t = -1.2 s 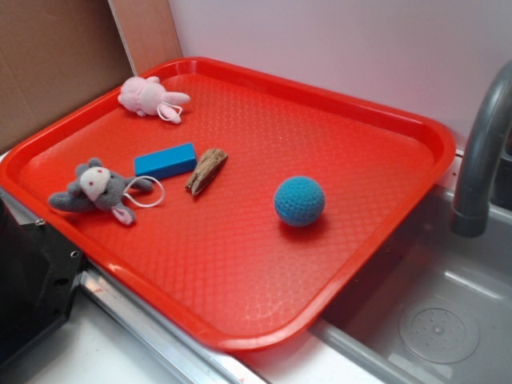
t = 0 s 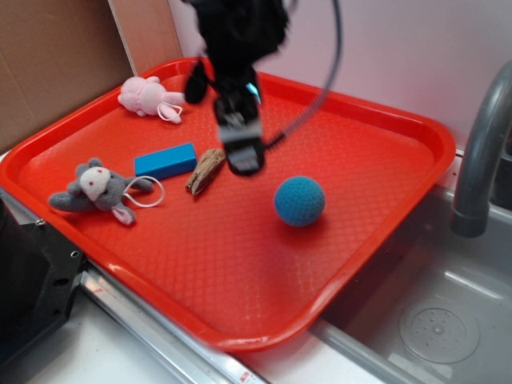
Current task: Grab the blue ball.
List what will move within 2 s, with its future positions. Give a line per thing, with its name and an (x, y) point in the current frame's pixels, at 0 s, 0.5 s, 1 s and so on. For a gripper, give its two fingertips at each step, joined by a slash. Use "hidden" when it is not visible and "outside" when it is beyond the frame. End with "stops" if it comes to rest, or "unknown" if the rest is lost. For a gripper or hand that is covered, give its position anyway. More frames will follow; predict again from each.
robot's right gripper: (260, 118)/(262, 165) (320, 202)/(312, 245) (306, 212)/(302, 241) (208, 99)/(214, 120) outside

